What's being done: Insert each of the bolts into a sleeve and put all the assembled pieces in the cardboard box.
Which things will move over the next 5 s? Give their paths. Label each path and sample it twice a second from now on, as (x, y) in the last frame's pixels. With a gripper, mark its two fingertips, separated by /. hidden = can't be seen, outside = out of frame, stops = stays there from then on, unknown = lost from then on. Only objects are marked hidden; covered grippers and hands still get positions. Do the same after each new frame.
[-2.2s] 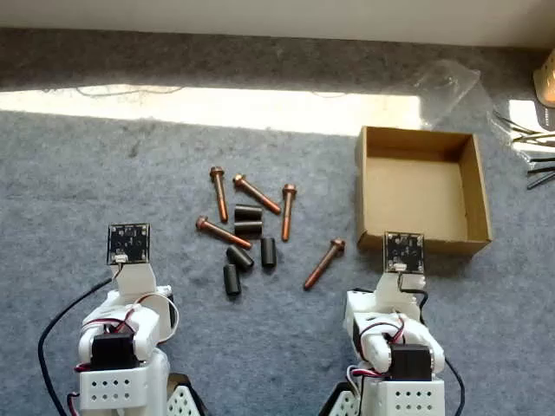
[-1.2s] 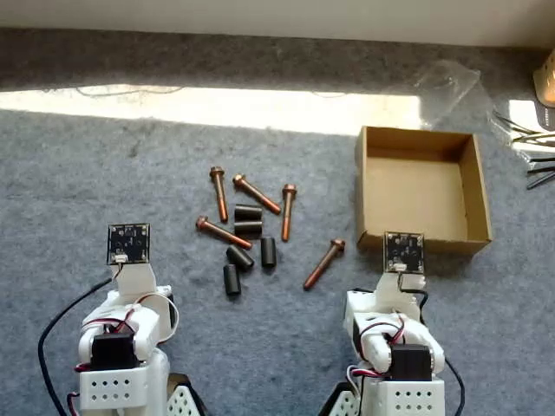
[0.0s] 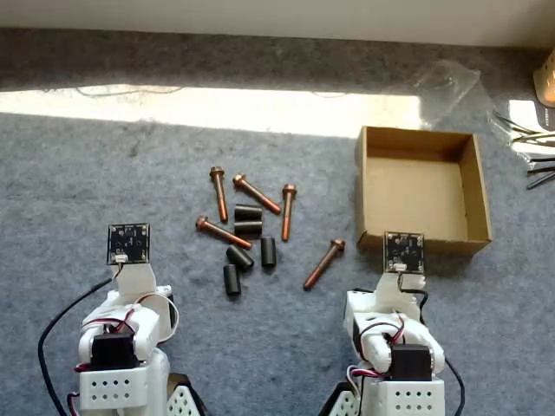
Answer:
left gripper: (139, 290)/(147, 290) (139, 289)/(147, 289) (137, 284)/(146, 284) (122, 258)/(132, 259) (104, 227)/(115, 229) (117, 243)/(128, 244) (130, 259)/(140, 259) (140, 271)/(150, 271) stops
right gripper: (377, 295)/(387, 295) (377, 290)/(387, 290) (374, 289)/(383, 287) (386, 275)/(396, 272) (402, 258)/(414, 254) (363, 244)/(376, 240) (324, 230)/(338, 225) (290, 218)/(307, 214) (280, 218)/(301, 213) (274, 216)/(298, 211) (276, 210)/(299, 207)

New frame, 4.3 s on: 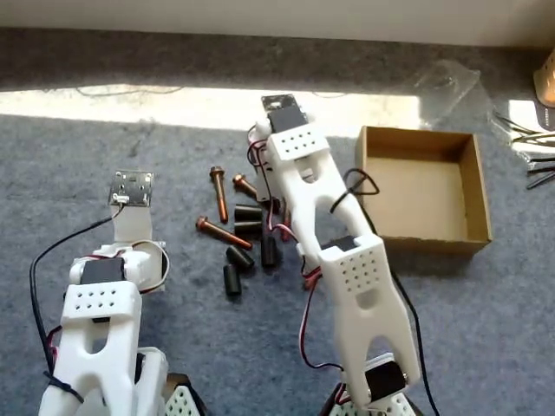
right gripper: (273, 218)/(297, 213) (275, 213)/(299, 209) (277, 207)/(300, 204) (280, 205)/(301, 202) (285, 207)/(300, 202) (280, 214)/(299, 207) (272, 233)/(292, 224) (265, 251)/(286, 239) (259, 247)/(282, 236) (260, 255)/(282, 246) (263, 254)/(283, 246)

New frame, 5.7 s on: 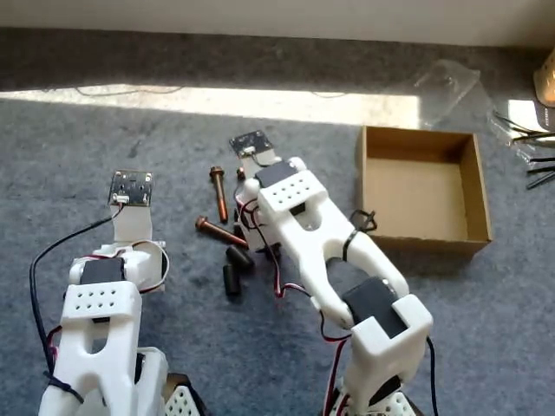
black sleeve: (272, 246) (272, 246) (272, 248) hidden hidden hidden hidden hidden (260, 245) hidden hidden
right gripper: (267, 250)/(282, 242) (266, 249)/(285, 241) (265, 254)/(284, 246) (256, 258)/(275, 249) (245, 262)/(265, 250) (251, 257)/(268, 247) (254, 253)/(269, 244) (253, 250)/(268, 242) (253, 243)/(269, 235) (254, 230)/(270, 222) (254, 216)/(271, 208)

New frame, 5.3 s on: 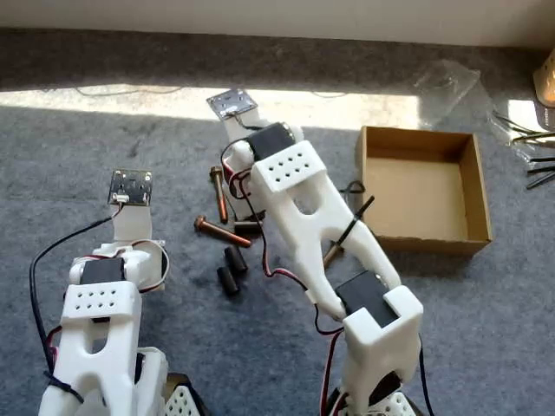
black sleeve: hidden hidden hidden (319, 195) (327, 201) (335, 207) (337, 212) (335, 210) (336, 200) stops
left gripper: (139, 270)/(148, 270) (139, 271)/(148, 271) (139, 271)/(148, 271) (140, 269)/(150, 270) (145, 265)/(154, 266) (149, 260)/(159, 262) (162, 240)/(173, 242) (186, 210)/(203, 213) (207, 190)/(229, 194) (207, 189)/(229, 191) (201, 184)/(222, 186)
right gripper: (255, 208)/(272, 199) (274, 207)/(294, 198) (294, 206)/(316, 196) (308, 207)/(331, 197) (317, 210)/(338, 204) (325, 214)/(345, 210) (326, 217)/(346, 214) (325, 213)/(345, 210) (325, 203)/(345, 200) stops

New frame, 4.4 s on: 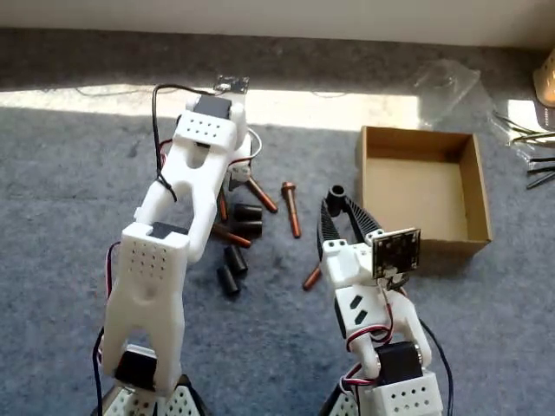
copper bolt: (219, 193) (219, 193) (221, 192) (222, 192) (222, 192) (223, 192) (212, 192) (195, 181) (178, 180) (174, 199) hidden
black sleeve: (336, 200) (335, 200) (335, 200) (335, 200) (335, 200) (335, 200) (335, 200) (334, 201) (324, 203) (294, 211) (266, 218)
left gripper: (209, 190)/(231, 192) (200, 184)/(221, 186) (205, 184)/(226, 186) (208, 184)/(228, 186) (210, 184)/(227, 185) (219, 182)/(230, 184) (208, 179)/(220, 181) (192, 166)/(204, 169) (176, 162)/(188, 165) (170, 183)/(183, 186) (162, 183)/(176, 186)
right gripper: (325, 203)/(345, 200) (324, 203)/(344, 200) (324, 203)/(344, 200) (324, 203)/(344, 200) (324, 203)/(344, 200) (324, 203)/(344, 200) (324, 203)/(344, 200) (323, 203)/(343, 200) (314, 206)/(334, 202) (284, 216)/(304, 209) (255, 224)/(275, 215)

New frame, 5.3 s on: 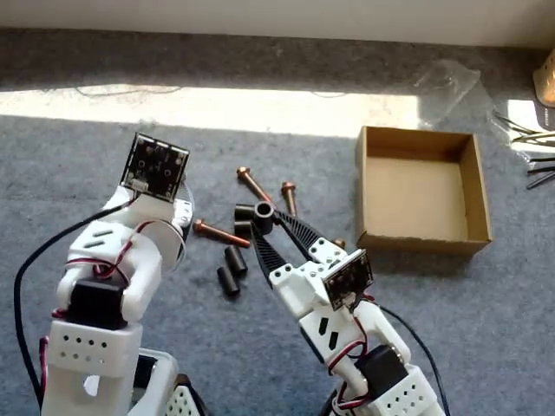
copper bolt: hidden (177, 155) (198, 142) (193, 158) (206, 165) (221, 169) (242, 164) (262, 162) (277, 176) (273, 174) (271, 173)
black sleeve: (265, 218) (278, 213) stops
left gripper: (160, 177)/(174, 180) (169, 144)/(187, 147) (189, 135)/(208, 137) (184, 152)/(205, 150) (196, 160)/(220, 157) (211, 165)/(236, 162) (232, 161)/(256, 158) (252, 159)/(275, 158) (267, 172)/(290, 172) (263, 170)/(286, 170) (261, 170)/(284, 169)
right gripper: (254, 224)/(274, 214) (267, 218)/(287, 210) (269, 218)/(289, 210) (269, 218)/(289, 210) (268, 219)/(288, 210) (268, 220)/(288, 210) stops

